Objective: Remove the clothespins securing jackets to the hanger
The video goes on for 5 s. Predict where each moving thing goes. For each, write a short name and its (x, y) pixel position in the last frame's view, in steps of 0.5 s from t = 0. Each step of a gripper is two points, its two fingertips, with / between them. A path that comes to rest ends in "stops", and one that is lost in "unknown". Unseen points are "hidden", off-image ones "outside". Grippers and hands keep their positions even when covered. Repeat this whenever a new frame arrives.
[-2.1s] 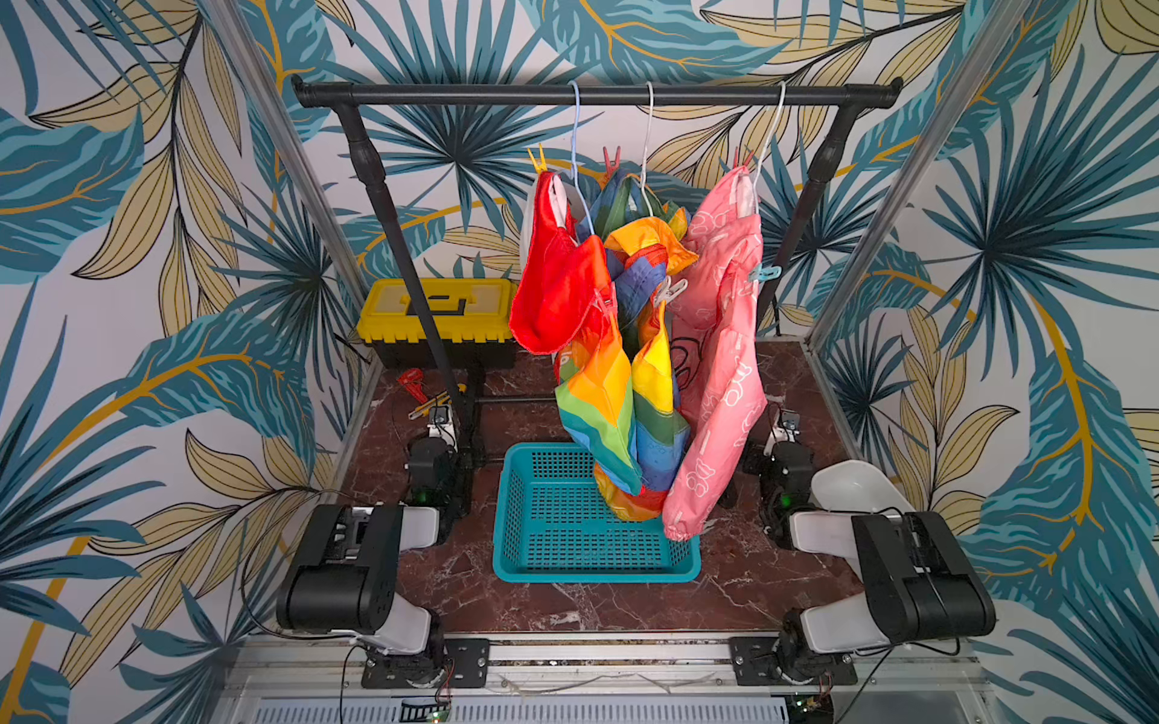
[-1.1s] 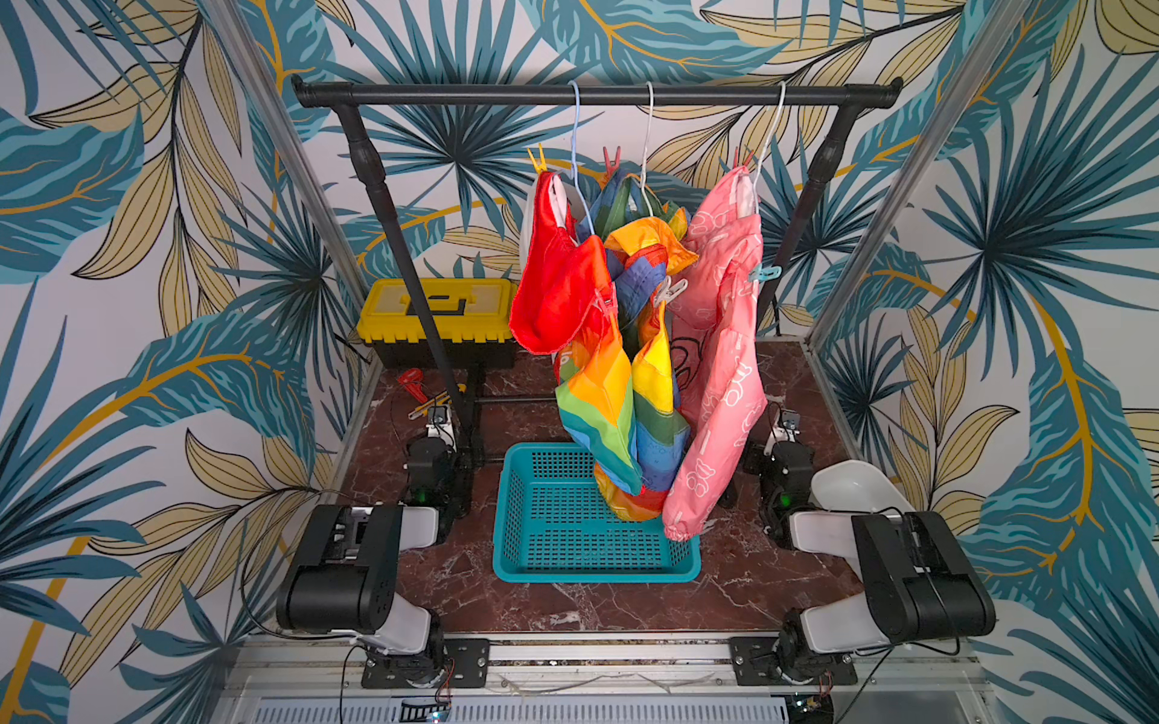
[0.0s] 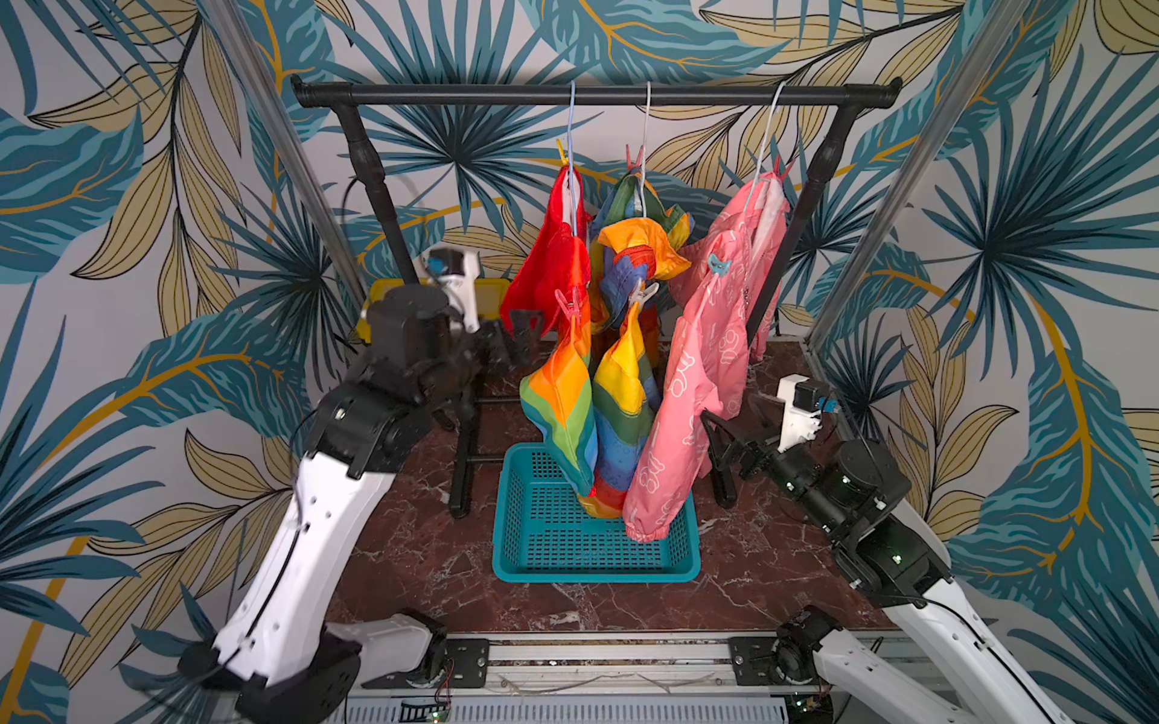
yellow clothespin: (563, 152) (561, 156) (556, 160) (544, 158) (530, 138) (575, 144) (582, 147) (582, 133) (580, 110) (570, 84) (532, 152)
red rainbow cartoon jacket: (554, 329) (555, 331) (562, 332) (575, 333) (577, 330) (553, 333) (555, 337) (555, 323) (543, 307) (528, 297) (493, 369)
light blue wire hanger: (570, 190) (570, 190) (573, 190) (573, 190) (569, 186) (567, 187) (569, 188) (569, 182) (556, 169) (528, 152) (473, 228)
robot's left gripper: (472, 328)/(528, 321) (393, 347)/(440, 326) (522, 301)/(574, 314) (558, 233)/(613, 238) (568, 242)/(605, 242) (554, 237)/(561, 237) (543, 238)/(583, 241) (570, 248)/(583, 249) (563, 250)/(567, 250) (521, 230)/(525, 230) (460, 321)/(464, 322)
robot's right gripper: (704, 412)/(748, 397) (714, 412)/(762, 406) (733, 413)/(783, 408) (746, 415)/(799, 413) (758, 415)/(814, 416) (756, 403)/(812, 402) (754, 403)/(808, 391) (752, 405)/(806, 392) (742, 402)/(795, 387) (751, 392)/(803, 374) (679, 416)/(725, 378)

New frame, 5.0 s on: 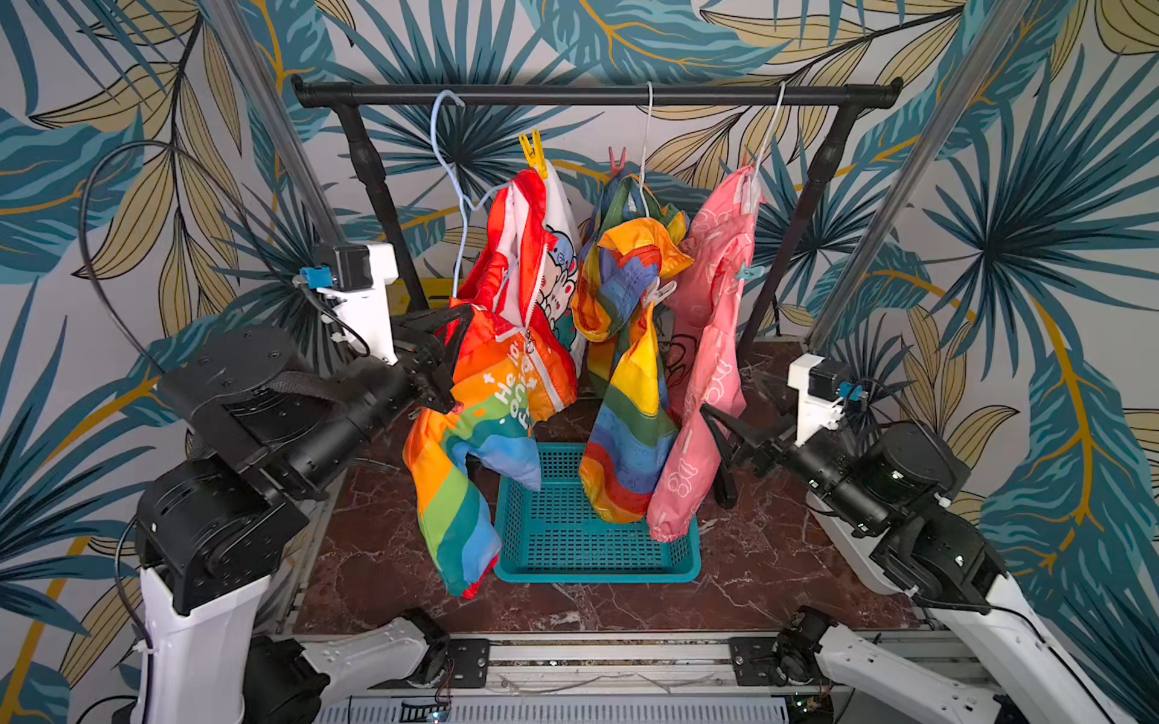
yellow clothespin: (532, 152) (527, 244) (547, 271) (575, 279) (596, 284) (620, 291) (673, 307) (704, 319) (697, 325) (665, 327) (645, 371)
red rainbow cartoon jacket: (493, 369) (477, 433) (478, 452) (486, 459) (496, 470) (512, 474) (560, 453) (598, 445) (612, 454) (612, 465) (590, 490)
light blue wire hanger: (473, 228) (471, 310) (494, 329) (519, 337) (532, 346) (554, 353) (605, 359) (620, 366) (608, 382) (584, 405) (568, 443)
rainbow striped jacket: (628, 346) (616, 328) (610, 322) (616, 321) (625, 306) (639, 277) (622, 261) (608, 266) (624, 277) (634, 280) (625, 292)
pink jacket: (706, 348) (699, 335) (703, 321) (717, 304) (740, 281) (775, 267) (790, 254) (770, 259) (757, 281) (782, 302) (790, 313)
robot's left gripper: (469, 307)/(473, 308) (463, 375)/(466, 376) (468, 385)/(471, 386) (511, 394)/(514, 396) (494, 421)/(496, 423) (526, 422)/(528, 425) (580, 409)/(582, 411) (575, 424)/(577, 426) (613, 412)/(614, 414) (553, 456)/(555, 458) (533, 504)/(535, 506)
robot's right gripper: (704, 405)/(752, 374) (577, 453)/(618, 403) (537, 451)/(581, 411) (583, 378)/(628, 362) (594, 330)/(640, 323) (617, 308)/(661, 306) (629, 337)/(670, 334) (638, 371)/(675, 369) (649, 390)/(690, 386) (645, 403)/(687, 398) (666, 366)/(711, 371)

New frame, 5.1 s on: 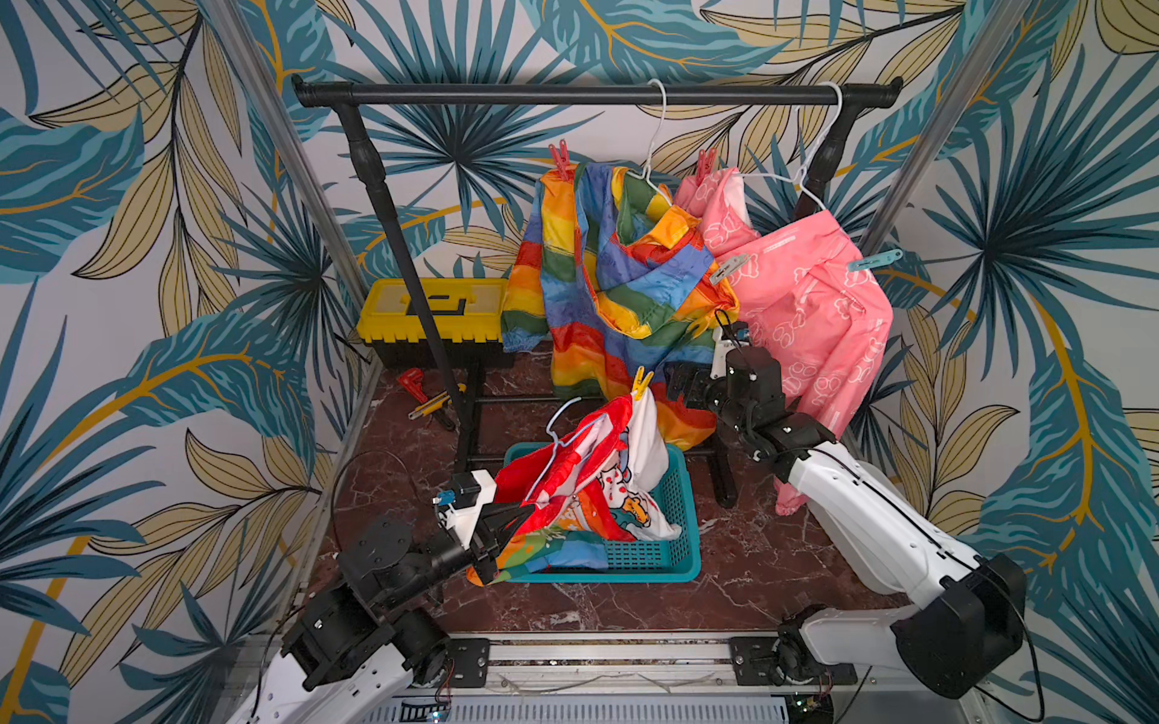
yellow clothespin: (641, 382) (648, 403) (660, 424) (685, 448) (701, 461) (699, 460) (700, 463) (701, 463) (703, 462) (705, 461) (729, 459)
red rainbow cartoon jacket: (585, 496) (585, 507) (588, 509) (597, 513) (603, 515) (604, 512) (605, 509) (605, 509) (605, 509) (607, 509) (620, 504)
light blue wire hanger: (565, 451) (585, 458) (595, 467) (612, 480) (626, 489) (639, 499) (652, 510) stops
robot's left gripper: (533, 504)/(535, 506) (544, 506)/(546, 508) (568, 504)/(570, 506) (576, 528)/(577, 531) (601, 526)/(602, 529) (608, 531)/(609, 534) (612, 538)/(613, 541) stops
robot's right gripper: (666, 366)/(711, 371) (661, 360)/(703, 366) (687, 394)/(723, 404) (674, 390)/(706, 401) (678, 409)/(716, 422) (708, 451)/(738, 464) (696, 451)/(721, 462) (704, 450)/(726, 459) (704, 449)/(716, 454) (708, 448)/(713, 450) (725, 444)/(729, 445)

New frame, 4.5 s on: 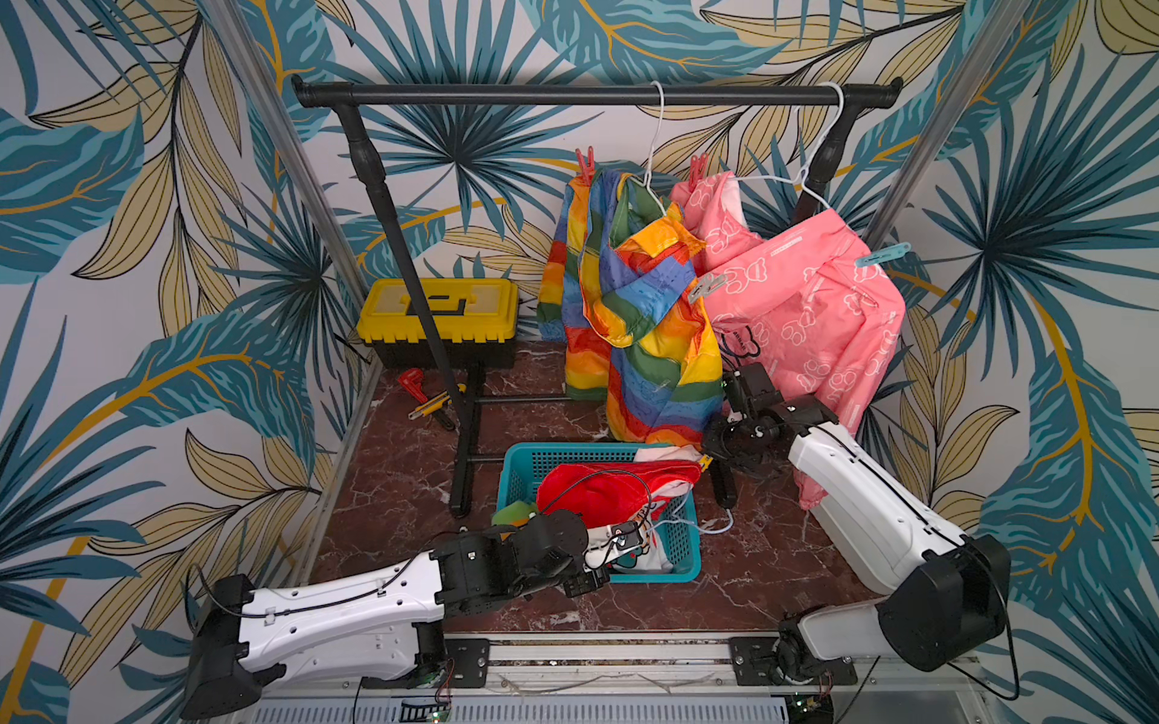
yellow clothespin: (704, 462) (729, 459) (747, 452) (755, 436) (764, 419) hidden (855, 501) (825, 497) hidden hidden hidden
light blue wire hanger: (654, 512) (657, 507) (656, 502) (648, 500) (640, 498) (628, 491) (625, 489) (622, 487) (621, 487) (618, 479) (614, 469)
pink jacket: (797, 315) (797, 315) (797, 315) (797, 315) (797, 315) (797, 315) (797, 315) (795, 315) (790, 312) (786, 318) (773, 321)
robot's left gripper: (617, 543)/(618, 546) (618, 540)/(619, 543) (618, 522)/(620, 525) (608, 538)/(609, 541) (602, 531)/(603, 534) (593, 518)/(595, 521) (590, 517)/(591, 520) (586, 515)/(588, 518) (585, 512)/(587, 515) (582, 505)/(583, 507) (581, 489)/(583, 492)
robot's right gripper: (707, 449)/(714, 452) (719, 445)/(722, 446) (773, 452)/(776, 454) (735, 412)/(737, 414) (778, 401)/(781, 403) (919, 465)/(922, 469) (876, 491)/(878, 494) (830, 495)/(832, 498) (787, 471)/(788, 476) (830, 433)/(847, 470) (749, 440)/(783, 456)

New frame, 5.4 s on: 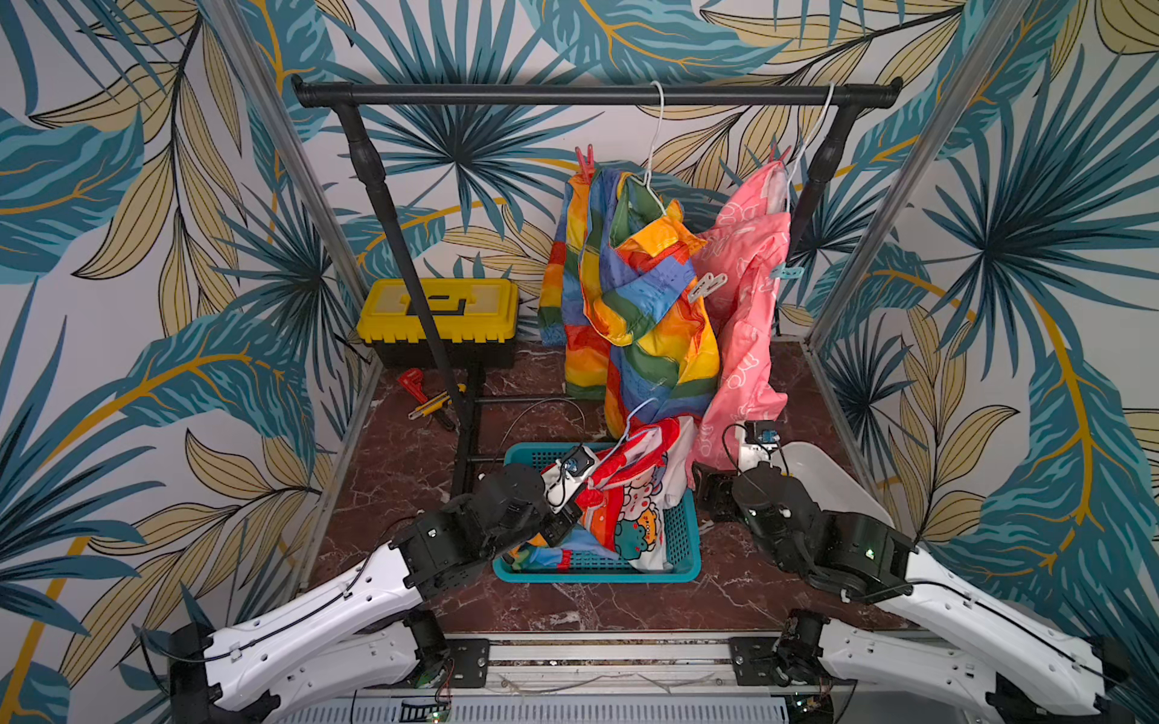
pink jacket: (744, 313) (747, 315) (755, 316) (776, 322) (786, 319) (796, 316) stops
robot's left gripper: (582, 482)/(584, 485) (576, 479)/(578, 481) (577, 485)/(579, 487) (590, 483)/(593, 486) (594, 476)/(603, 485) (594, 469)/(614, 484) (528, 466)/(560, 477) (537, 510)/(560, 511) (535, 514)/(561, 512) (541, 517)/(564, 515) (549, 521)/(562, 519)
robot's right gripper: (693, 465)/(735, 463) (640, 459)/(695, 442) (627, 451)/(672, 429) (637, 435)/(654, 426) (643, 430)/(654, 425) (633, 435)/(660, 427) (636, 445)/(661, 438) stops

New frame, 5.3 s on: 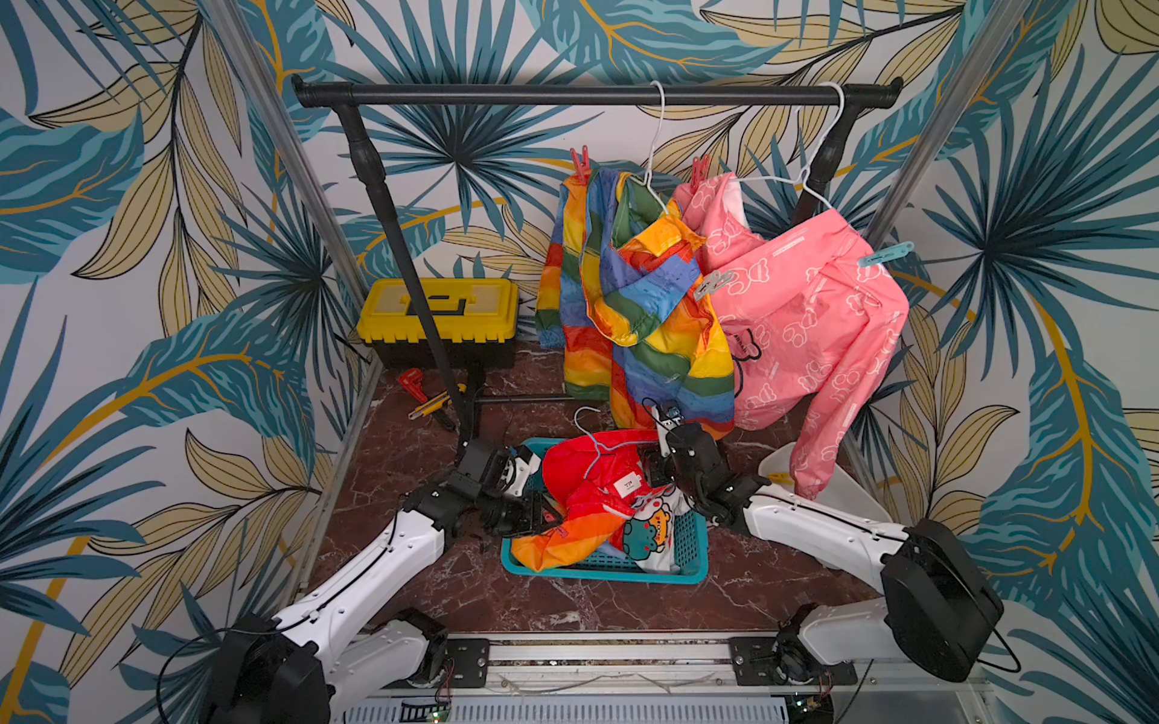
robot's left gripper: (549, 522)/(561, 520) (549, 515)/(555, 515) (539, 510)/(545, 510) (527, 495)/(533, 494) (524, 499)/(548, 495) (526, 499)/(542, 490) (515, 496)/(531, 492) (524, 483)/(543, 486) stops
robot's right gripper: (639, 448)/(664, 442) (643, 450)/(671, 443) (639, 451)/(678, 438) (640, 453)/(679, 440) (632, 456)/(670, 443) (627, 460)/(664, 446) stops

